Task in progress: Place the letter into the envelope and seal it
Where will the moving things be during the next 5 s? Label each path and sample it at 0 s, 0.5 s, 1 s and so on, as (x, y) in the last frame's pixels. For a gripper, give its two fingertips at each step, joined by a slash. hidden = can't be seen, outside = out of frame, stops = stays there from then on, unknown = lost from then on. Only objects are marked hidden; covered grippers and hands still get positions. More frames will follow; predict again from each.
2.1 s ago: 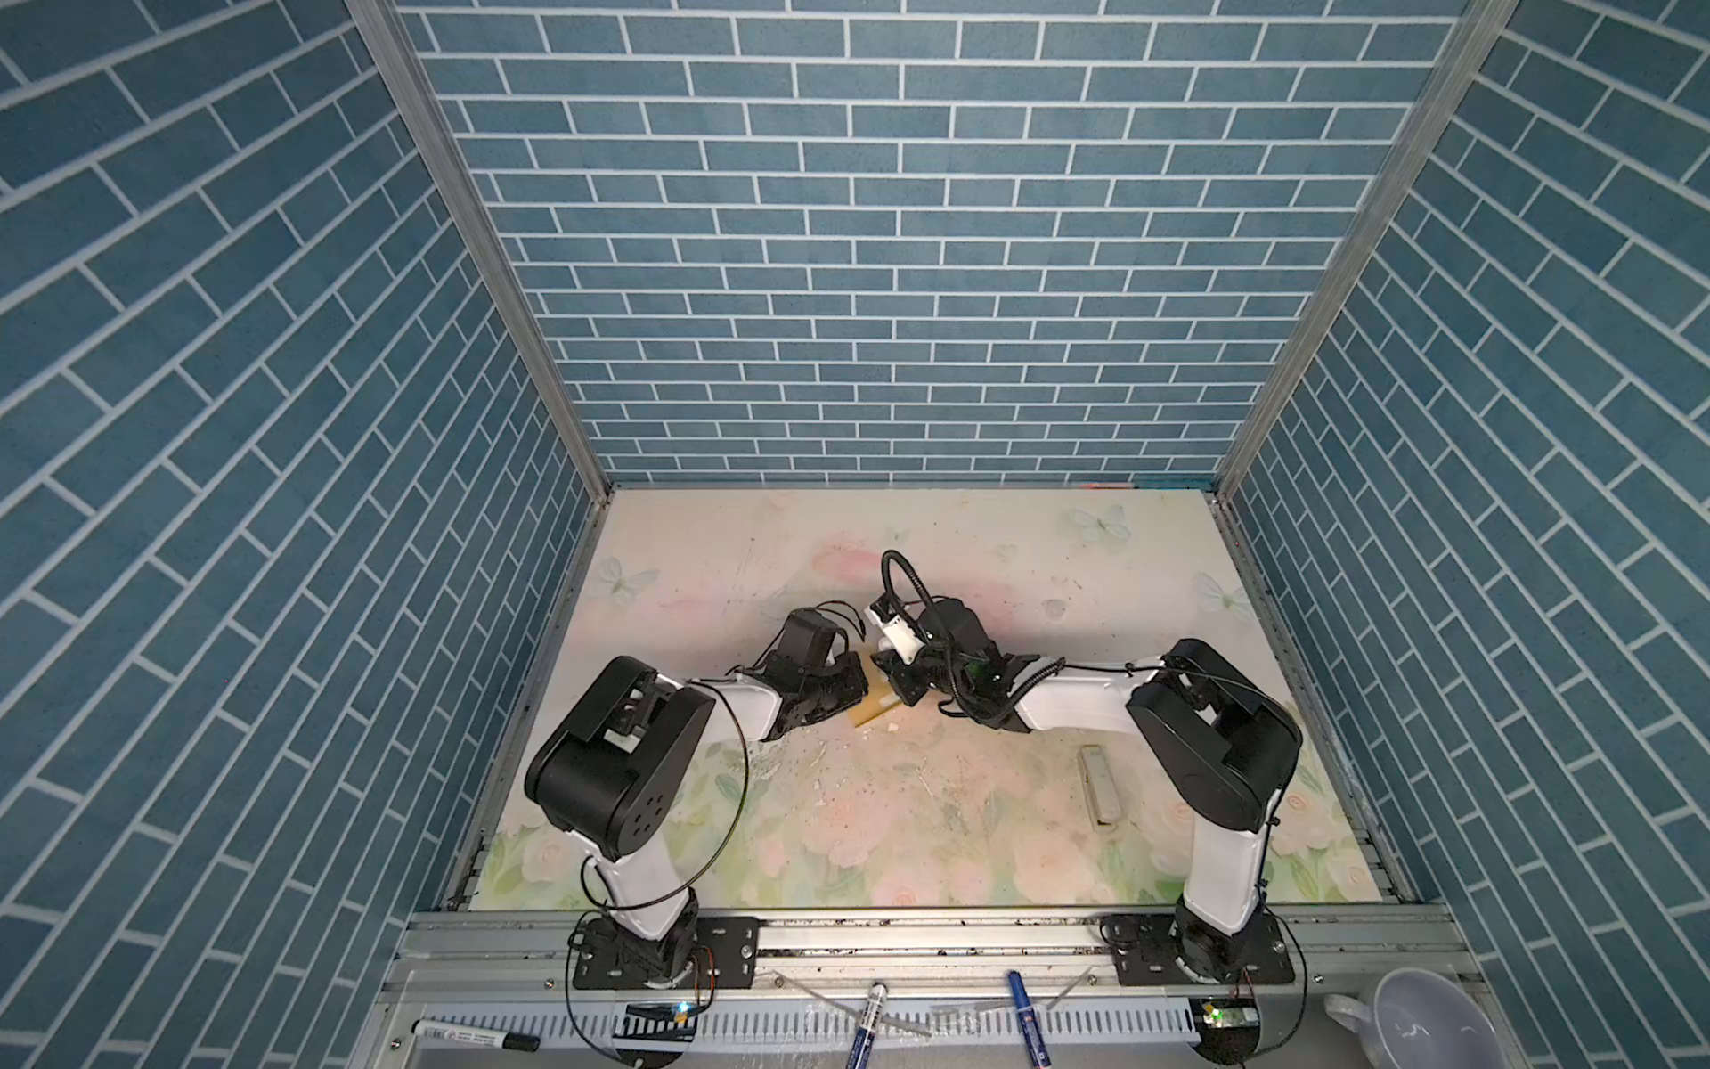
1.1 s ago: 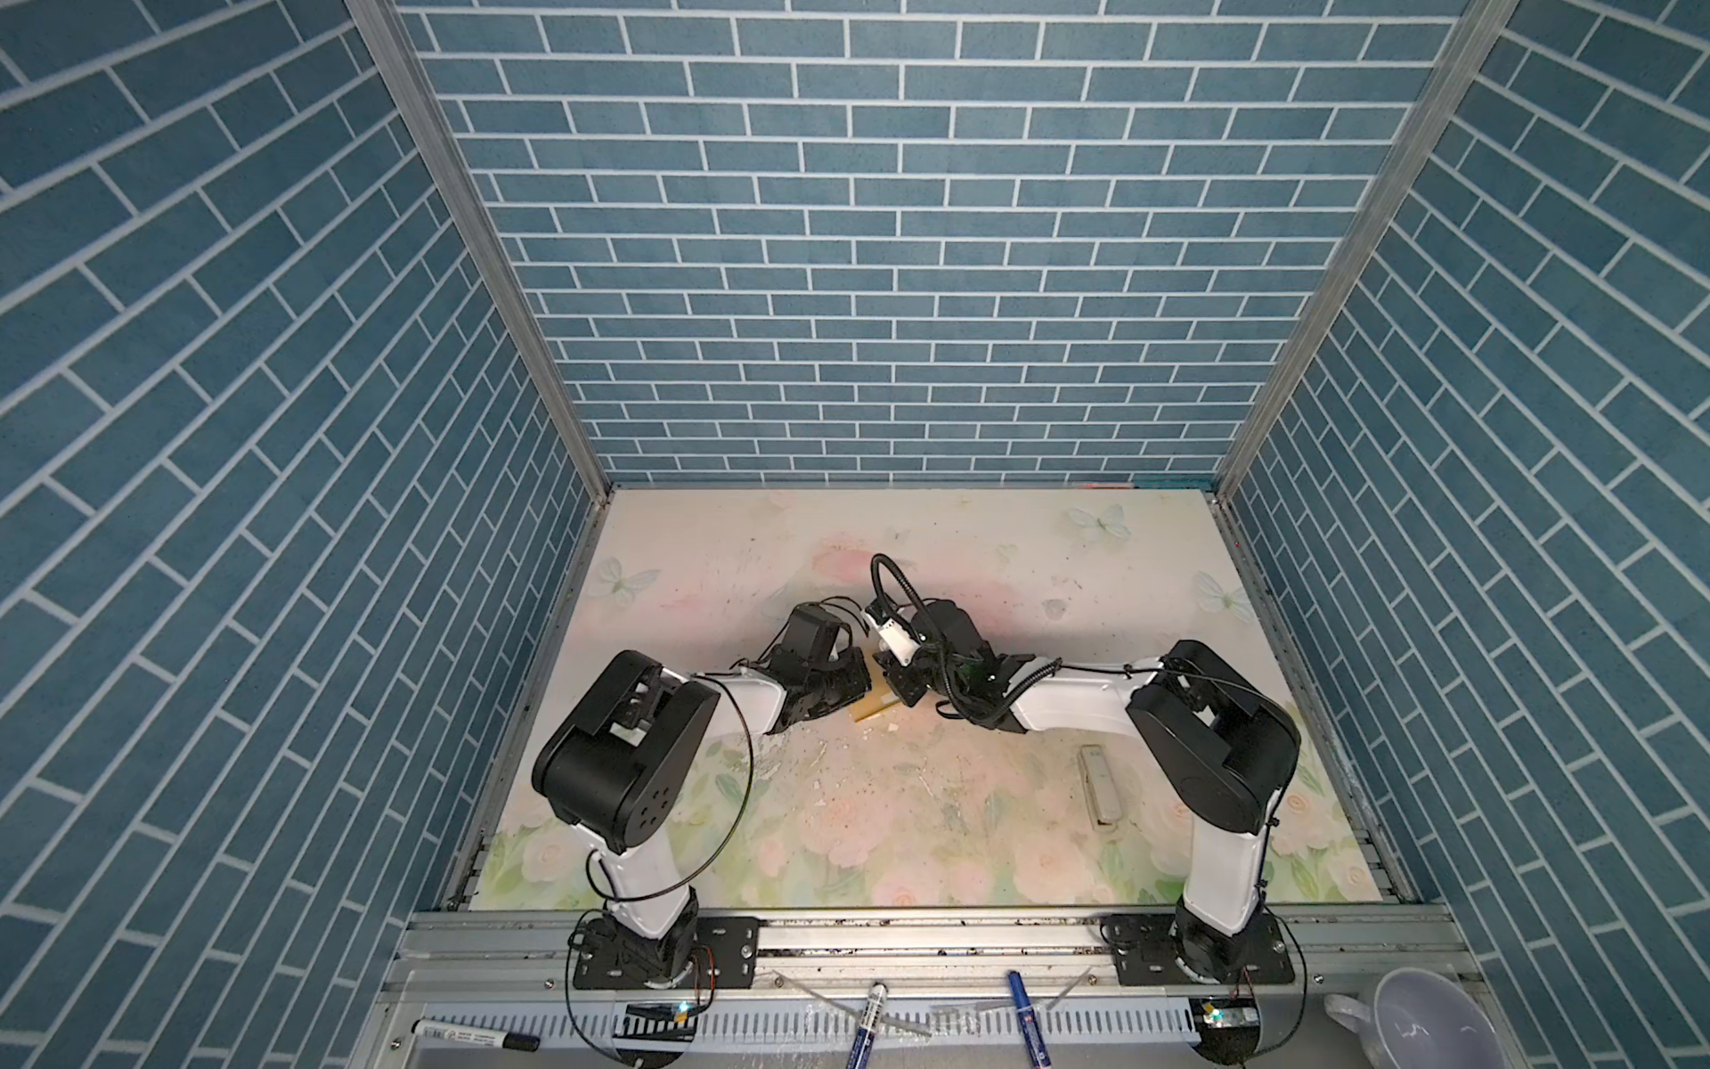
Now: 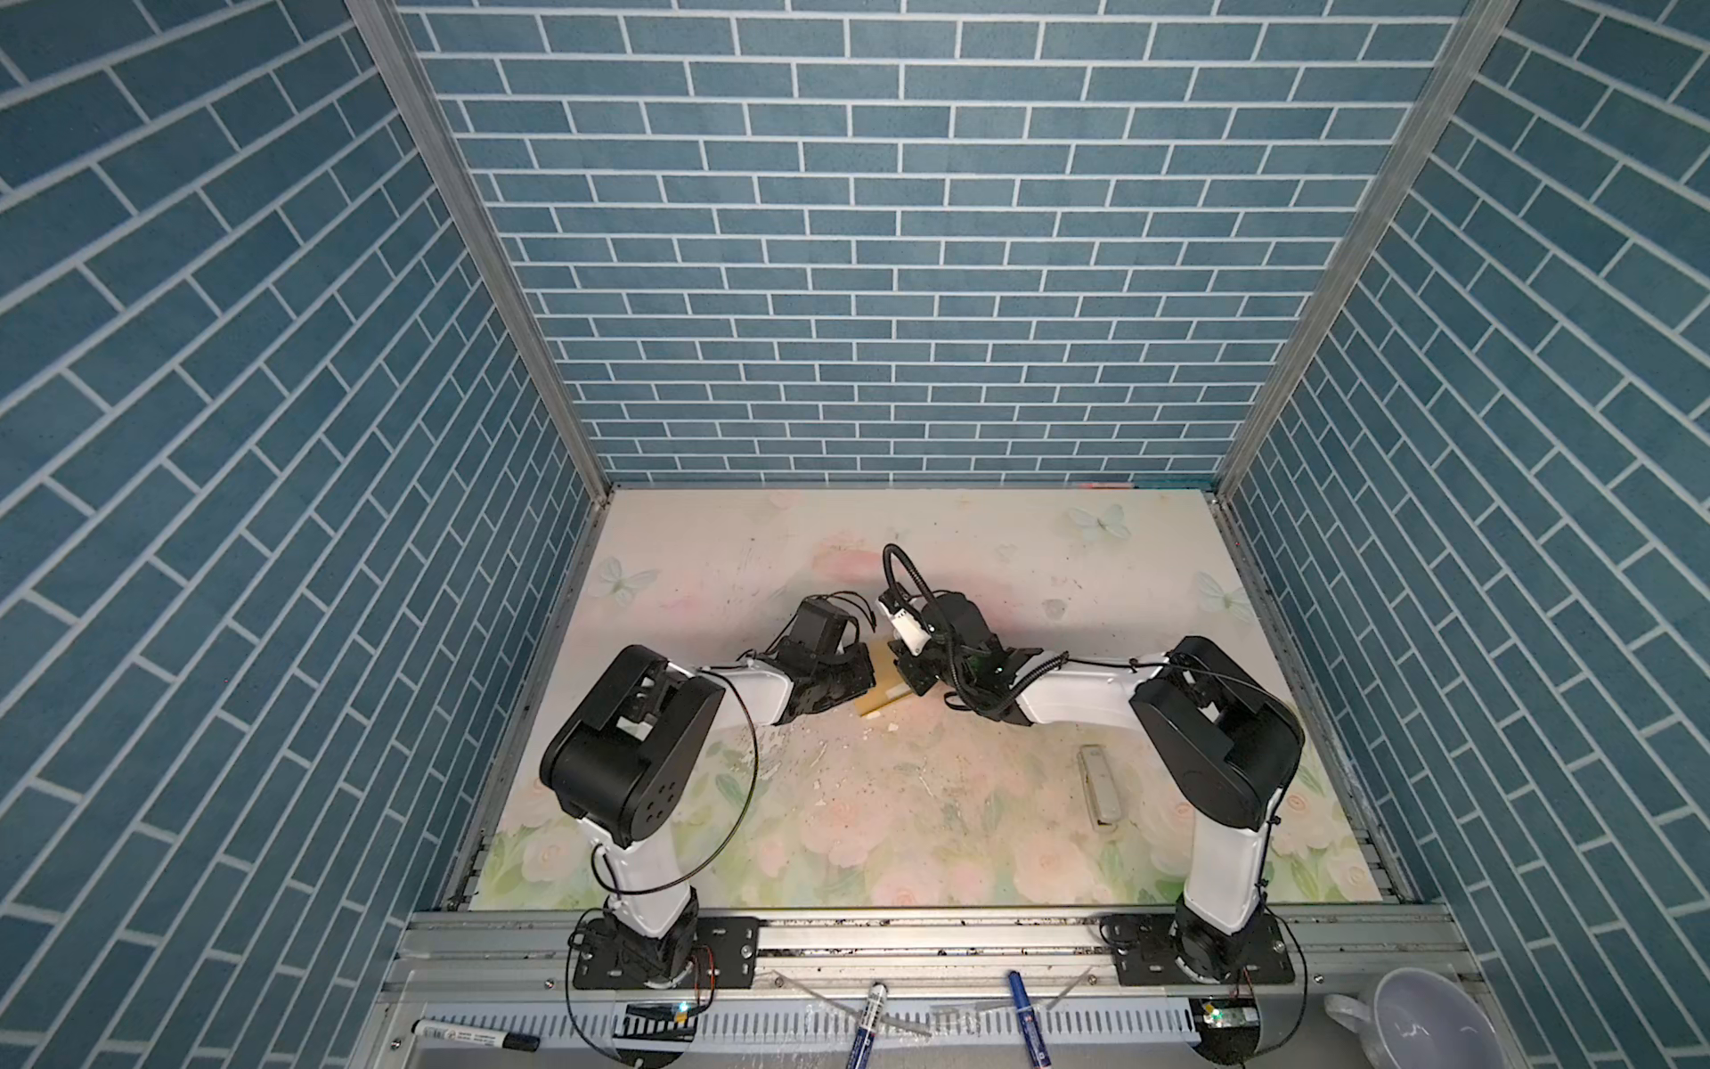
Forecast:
white glue stick: (900, 657) (922, 647) (942, 639) (946, 620) (900, 636) (892, 647) (890, 652) (894, 653) (914, 648) (942, 645) (933, 644)
robot's right gripper: (893, 644)/(904, 633) (914, 632)/(925, 622) (937, 625)/(949, 616) (934, 609)/(947, 601) (890, 629)/(901, 620) (879, 640)/(891, 630) (878, 642)/(890, 632) (884, 641)/(896, 631) (905, 637)/(917, 627) (945, 635)/(957, 626) (914, 630)/(926, 620)

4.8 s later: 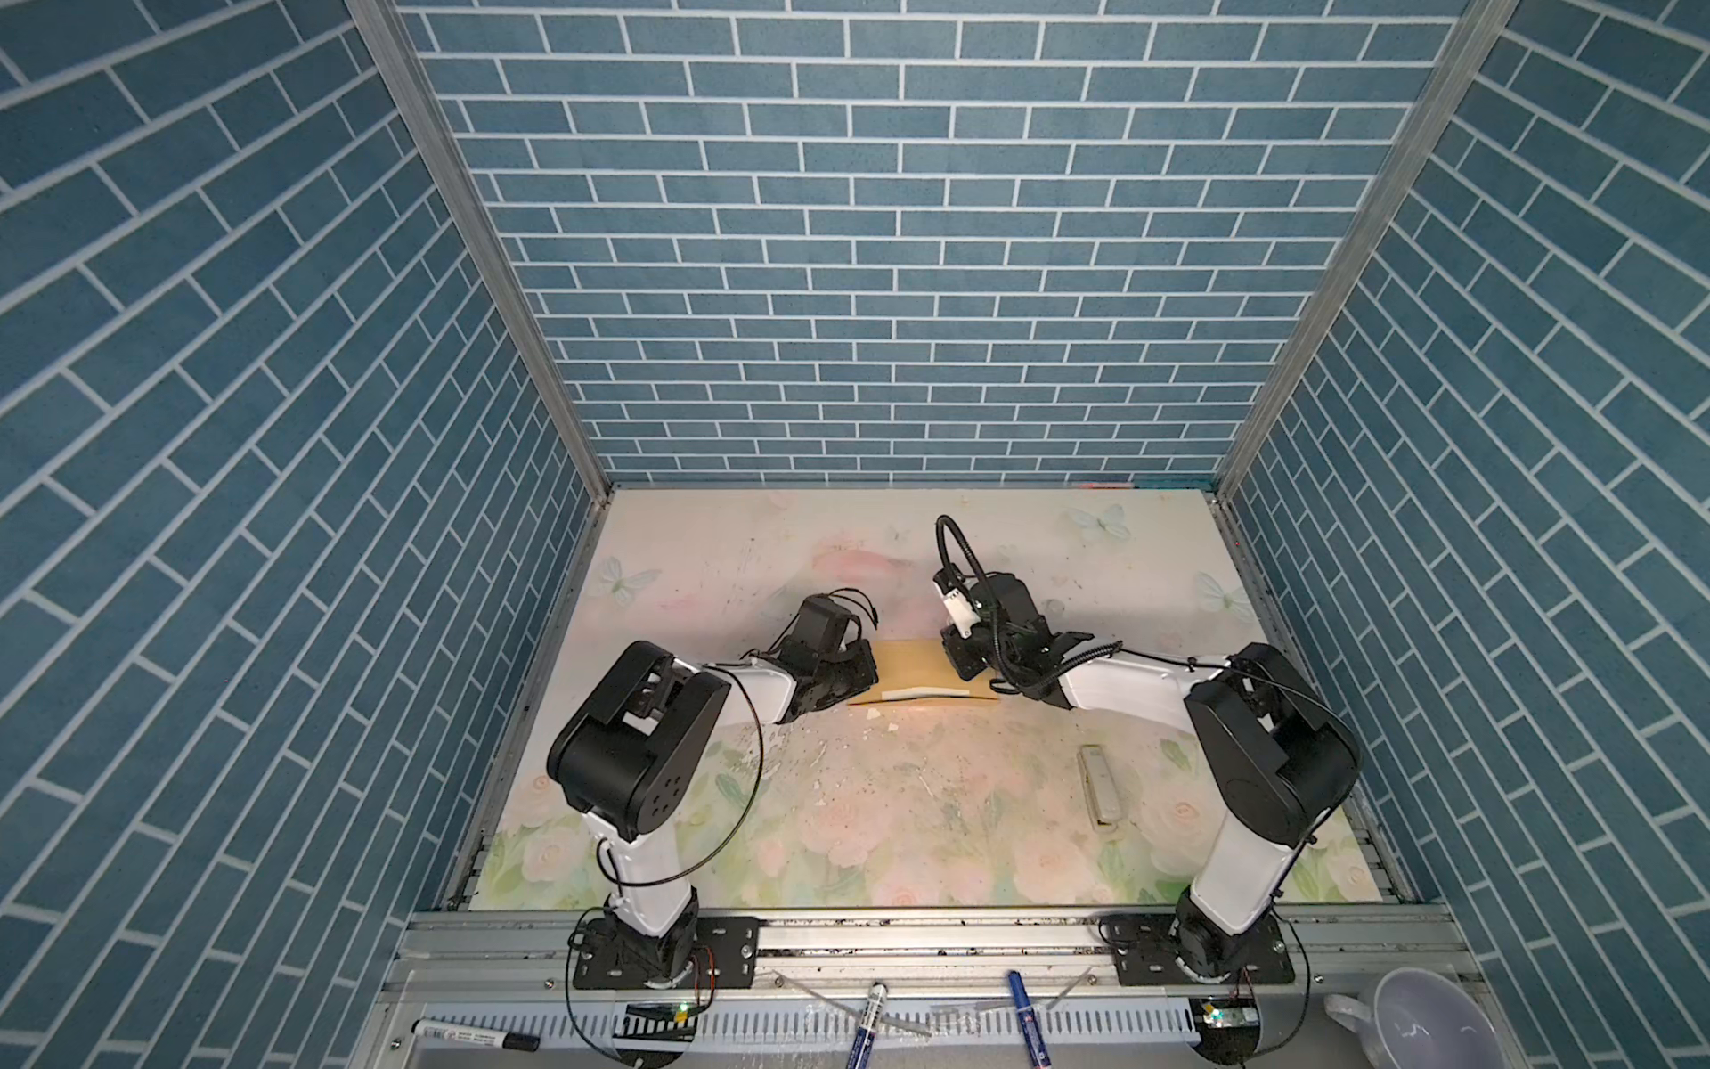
white glue stick: (951, 641) (904, 648) (887, 654) (889, 661) (900, 665) (916, 668) (943, 667) (957, 649) (946, 639) (919, 649) (931, 656)
robot's right gripper: (941, 635)/(953, 626) (889, 638)/(900, 628) (876, 650)/(888, 640) (878, 656)/(889, 646) (889, 661)/(900, 650) (910, 662)/(922, 652) (939, 663)/(951, 653) (953, 654)/(966, 646) (937, 632)/(950, 625) (909, 645)/(921, 637) (913, 648)/(926, 640)

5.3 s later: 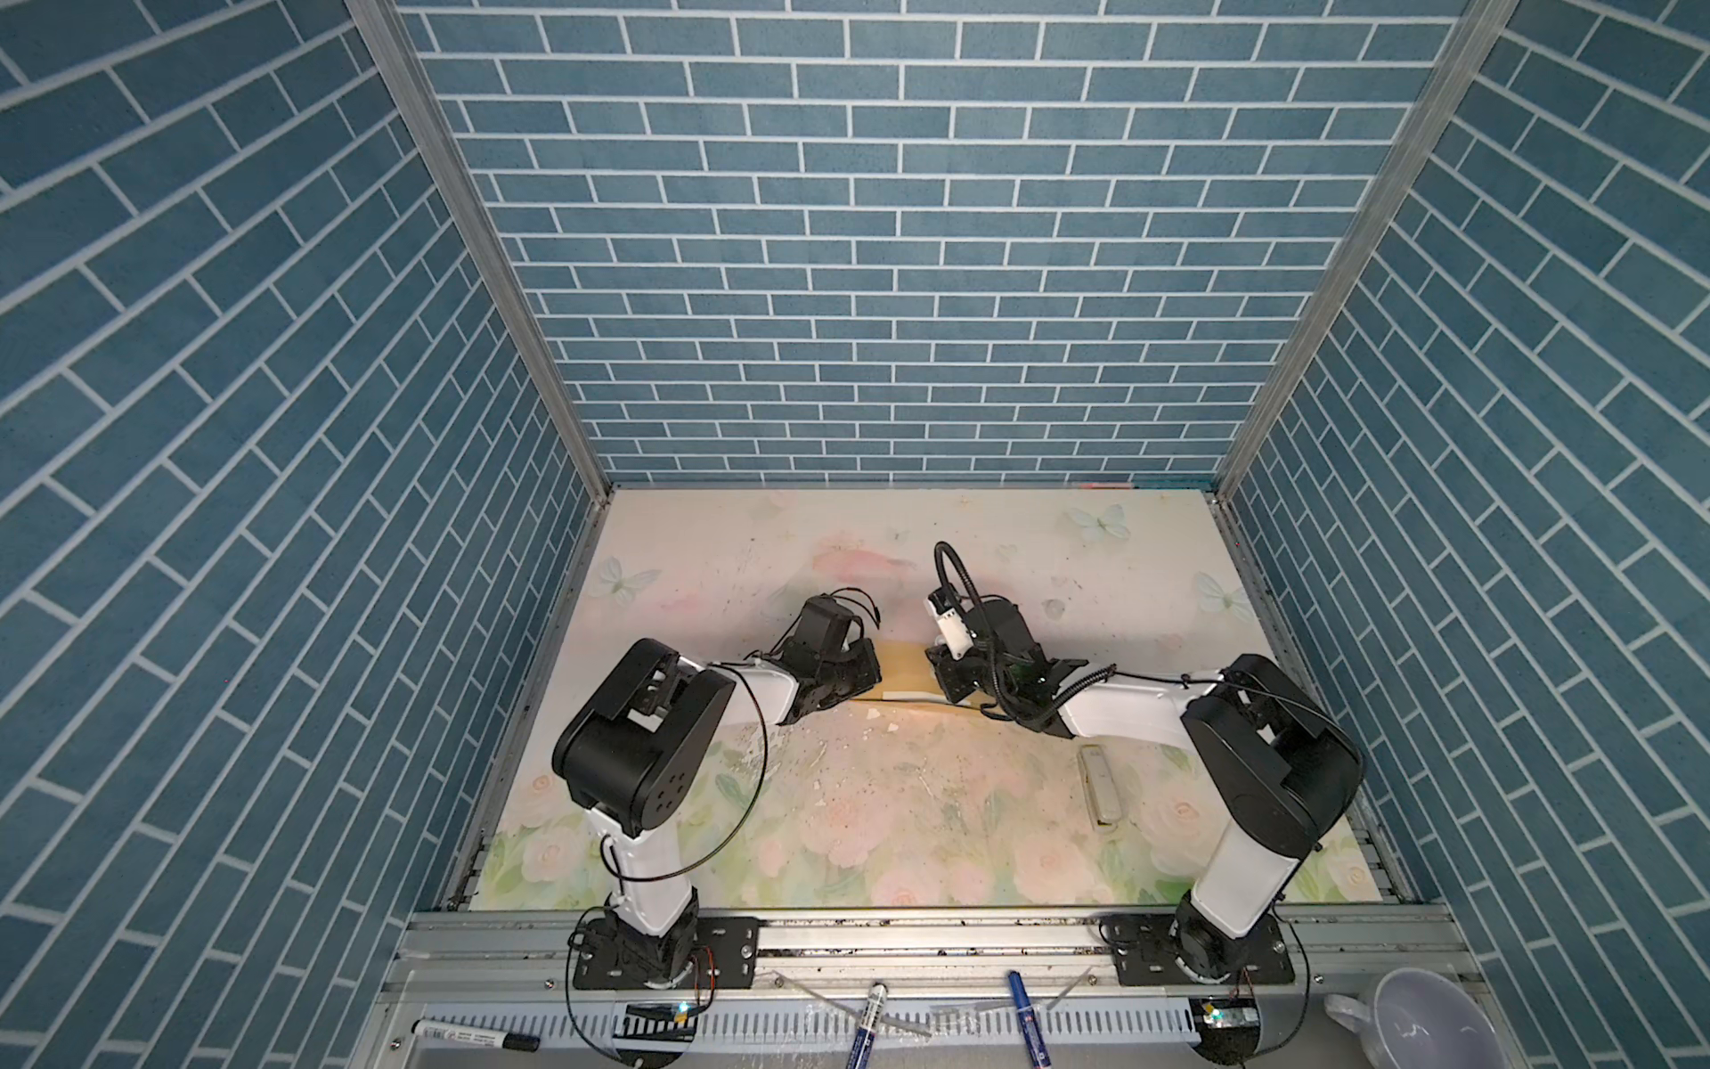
white glue stick: (938, 660) (951, 640) (964, 619) (974, 592) (972, 560) (960, 540) (943, 526) (920, 517) (903, 521) (903, 520) (889, 522)
robot's left gripper: (874, 671)/(875, 670) (874, 671)/(875, 670) (874, 671)/(875, 670) (866, 674)/(870, 672) (854, 591)/(887, 574) (860, 565)/(879, 519) (878, 557)/(875, 503) (888, 546)/(878, 497) (896, 531)/(885, 495) stops
robot's right gripper: (931, 653)/(943, 645) (951, 655)/(964, 647) (959, 620)/(972, 613) (965, 578)/(979, 572) (969, 541)/(983, 535) (963, 525)/(977, 518) (935, 520)/(948, 511) (907, 512)/(919, 502) (891, 517)/(902, 506) stops

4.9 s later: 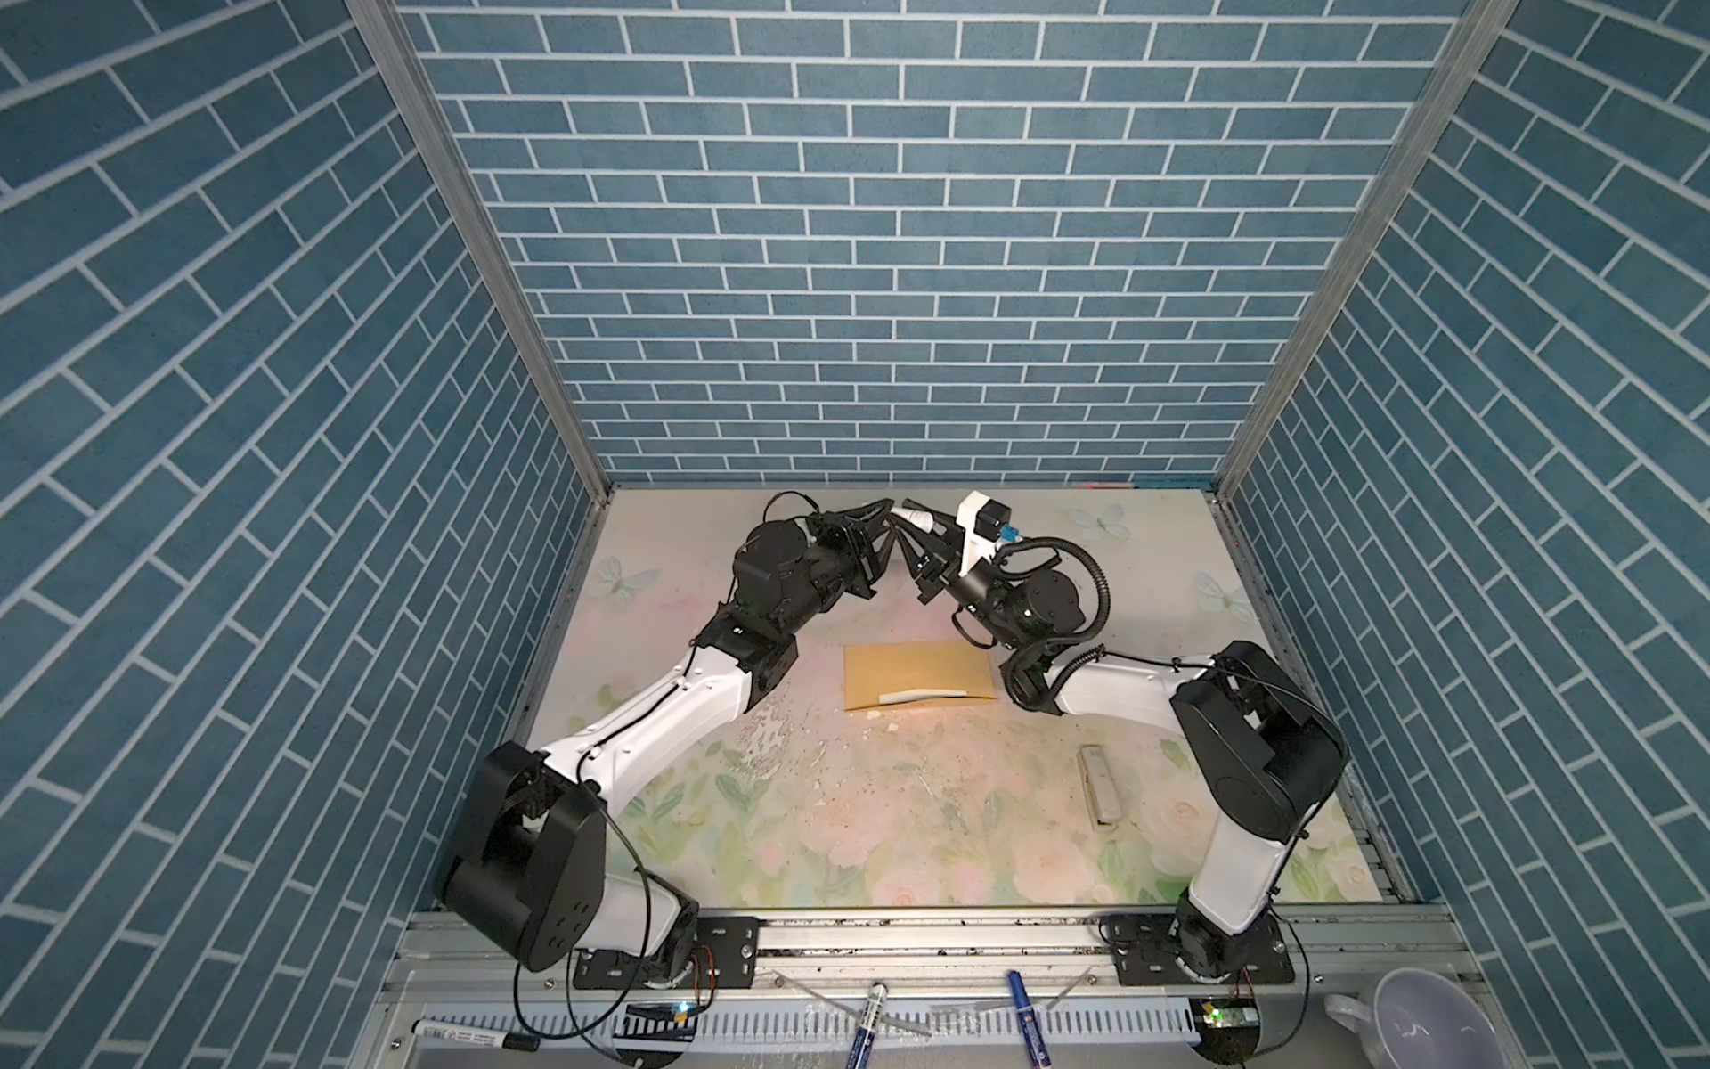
tan paper envelope: (919, 673) (919, 673) (919, 673) (919, 673) (919, 673) (919, 674) (911, 678) (879, 684) (909, 661) (914, 668) (916, 690)
white glue stick: (903, 518) (847, 544) (825, 587) (815, 600) (811, 597) (807, 599) (807, 601) (807, 601) (819, 607) (849, 623) (866, 638)
robot's left gripper: (896, 518)/(890, 502) (844, 534)/(853, 522) (812, 573)/(827, 568) (808, 602)/(825, 603) (808, 592)/(825, 595) (808, 600)/(824, 603) (807, 602)/(823, 605) (807, 602)/(824, 604) (820, 607)/(836, 610) (847, 619)/(863, 624) (864, 633)/(879, 637)
robot's right gripper: (889, 517)/(900, 506) (904, 556)/(947, 521) (954, 630)/(1007, 620) (946, 660)/(997, 682) (923, 671)/(964, 709) (915, 697)/(943, 725) (917, 706)/(929, 718) (923, 695)/(924, 696) (959, 659)/(960, 659) (955, 651)/(955, 651) (942, 638)/(964, 633)

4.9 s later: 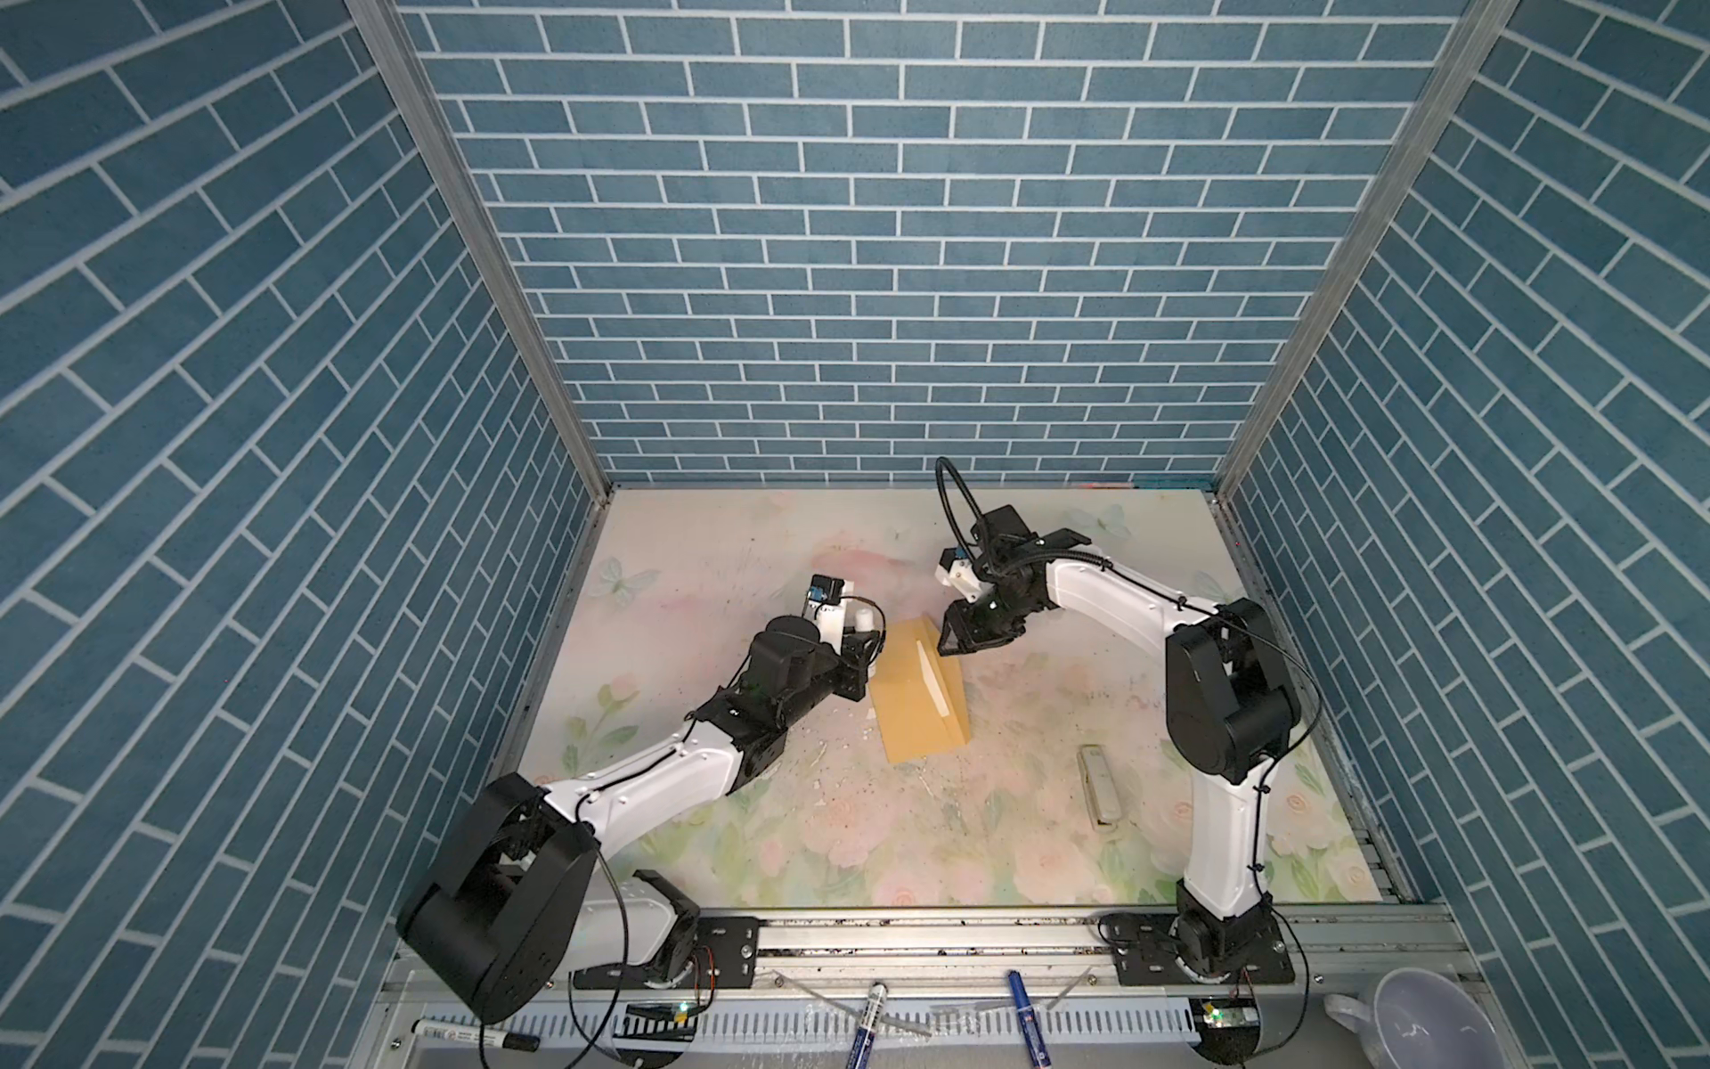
robot's right gripper: (941, 651)/(961, 647) (996, 609)/(1005, 610) (974, 641)/(975, 641) (936, 668)/(937, 668) (915, 671)/(916, 671) (908, 678)/(909, 678) (904, 681)/(905, 681) (909, 689)/(910, 689) (931, 718)/(932, 718) (927, 714)/(928, 714) (905, 685)/(906, 686)

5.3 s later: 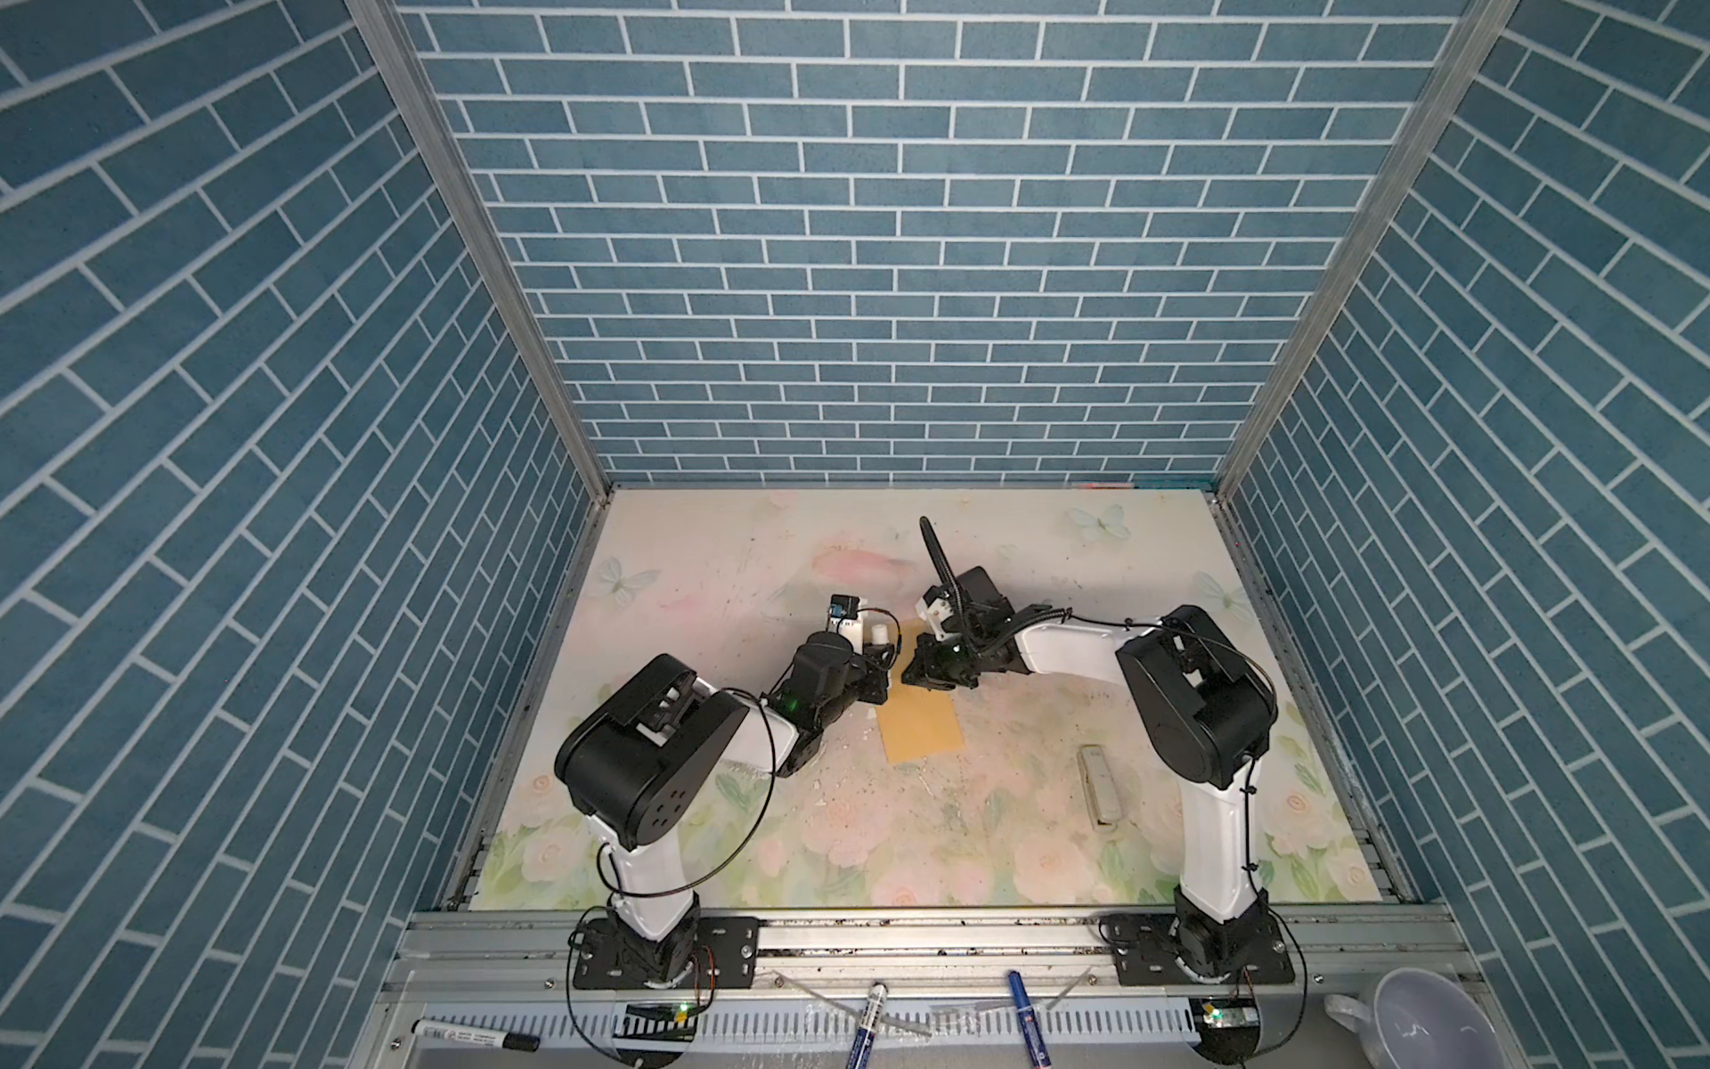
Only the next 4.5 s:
white glue stick: (879, 647) (879, 647) (879, 647) (879, 647) (879, 647) (879, 647) (886, 621) (896, 573) (901, 554) (905, 548)
robot's left gripper: (878, 647)/(892, 649) (878, 647)/(892, 649) (879, 647)/(892, 649) (879, 647)/(892, 649) (879, 646)/(893, 649) (879, 646)/(893, 648) (883, 622)/(897, 624) (891, 559)/(904, 562) (900, 539)/(909, 542) (902, 532)/(911, 534)
robot's right gripper: (904, 679)/(905, 679) (923, 653)/(924, 653) (919, 649)/(920, 649) (905, 659)/(906, 659) (904, 680)/(905, 680) (912, 695)/(913, 696) (916, 627)/(927, 627) (944, 593)/(979, 578) (923, 600)/(935, 586) (915, 595)/(921, 583)

